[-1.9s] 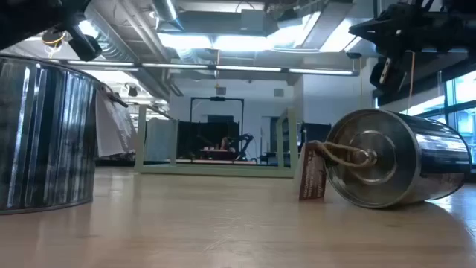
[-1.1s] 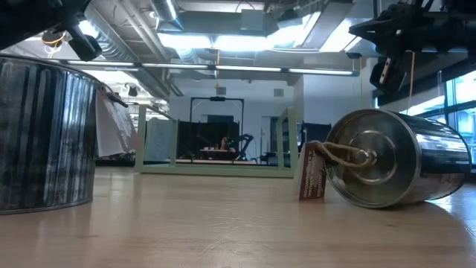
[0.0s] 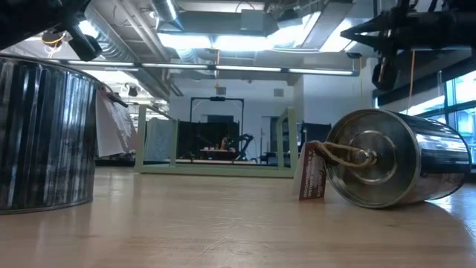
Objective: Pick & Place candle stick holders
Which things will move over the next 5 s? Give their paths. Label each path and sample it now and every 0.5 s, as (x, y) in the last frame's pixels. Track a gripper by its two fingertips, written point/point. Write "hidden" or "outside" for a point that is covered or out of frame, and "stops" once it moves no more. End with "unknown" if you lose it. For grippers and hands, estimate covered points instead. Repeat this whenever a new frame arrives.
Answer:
green perforated metal shelf rack: (216, 147) (216, 147) (216, 147) (216, 147) (216, 147) (216, 147) (216, 147) (213, 147) (203, 142) (193, 129) (195, 119)
robot's left gripper: outside outside (113, 6)/(112, 4) outside outside outside outside outside outside stops
robot's right gripper: (339, 34)/(338, 36) (339, 22)/(339, 24) (340, 22)/(339, 24) (336, 29)/(336, 31) (327, 24)/(326, 29) (270, 33)/(287, 64) (272, 92)/(296, 110) (264, 110)/(284, 124) (253, 96)/(259, 104) (244, 82)/(244, 82) (233, 49)/(233, 49)

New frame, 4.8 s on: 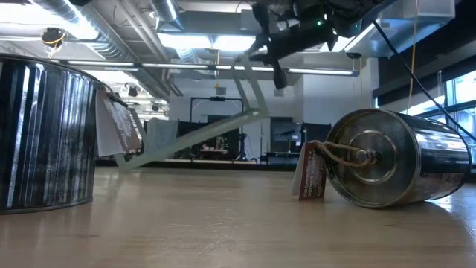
green perforated metal shelf rack: (191, 121) (201, 116) (204, 117) (203, 119) (201, 113) (202, 130) (205, 144) stops
robot's left gripper: outside outside (87, 54)/(88, 53) (108, 45)/(108, 44) (120, 63)/(120, 61) (122, 76)/(124, 62) (124, 76)/(126, 61) (122, 70)/(123, 53) (124, 59)/(124, 40) (125, 46)/(123, 27) (124, 41)/(121, 21)
robot's right gripper: (234, 58)/(234, 58) (236, 39)/(236, 39) (237, 42)/(237, 42) (234, 36)/(234, 36) (229, 21)/(229, 21) outside (238, 14)/(238, 14) (243, 66)/(256, 80) (236, 86)/(251, 98) (240, 106)/(255, 120) (230, 111)/(244, 127)

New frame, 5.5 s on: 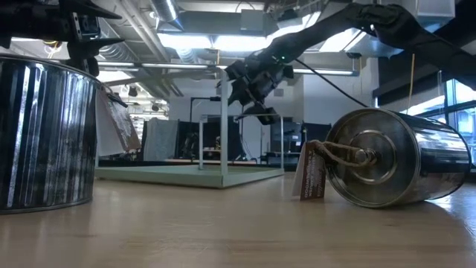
green perforated metal shelf rack: (192, 141) (184, 140) (178, 138) (174, 134) (170, 130) (187, 123) (197, 104) (197, 72) (205, 28) (216, 1) (214, 2)
robot's left gripper: (124, 40)/(121, 21) (124, 40)/(121, 20) (123, 32)/(119, 12) (122, 31)/(118, 11) (122, 31)/(118, 11) (122, 31)/(118, 11) (123, 32)/(119, 12) outside (136, 18)/outside (158, 26)/(152, 5) (187, 1)/outside
robot's right gripper: (226, 106)/(235, 118) (222, 105)/(231, 118) (214, 117)/(225, 131) (212, 108)/(215, 113) (208, 101)/(209, 101) (208, 57)/(208, 57) (212, 27)/(212, 27) (222, 2)/(222, 2) outside outside outside

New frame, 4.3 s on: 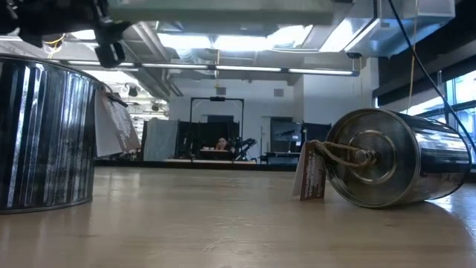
green perforated metal shelf rack: (216, 1) (215, 2) (213, 3) (212, 4) (203, 11) (185, 10) (172, 34) (178, 58) (197, 75) (214, 91) (232, 107)
robot's left gripper: (146, 20)/outside (175, 11)/outside (195, 9)/outside (203, 3)/outside (205, 8)/outside (202, 1)/outside (181, 8)/(181, 6) (193, 28)/(193, 28) (221, 38)/(221, 38) (251, 65)/(251, 66) (256, 100)/(257, 101)

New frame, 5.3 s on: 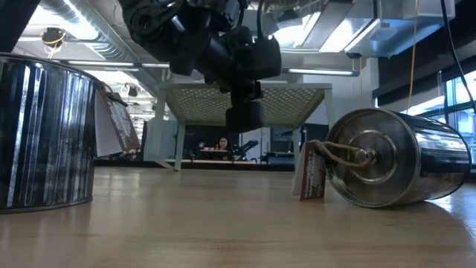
green perforated metal shelf rack: (242, 116) (241, 120) (239, 123) (238, 127) (239, 119) (240, 112) (239, 115) (241, 121) stops
robot's left gripper: (259, 97)/(260, 98) (256, 105)/(256, 106) (254, 111)/(255, 119) (254, 105)/(256, 120) (246, 96)/(252, 115) (251, 79)/(259, 102) (252, 81)/(261, 104) (250, 86)/(260, 108) (243, 49)/(251, 78) outside outside

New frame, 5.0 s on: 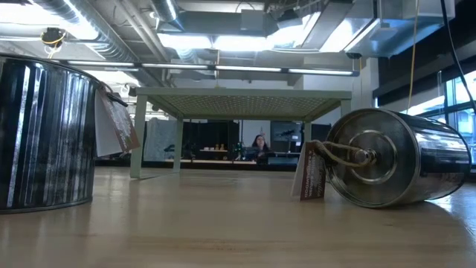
robot's left gripper: outside outside outside outside outside outside outside outside (156, 18)/(163, 9) (154, 29)/(159, 22) (142, 41)/(145, 37)

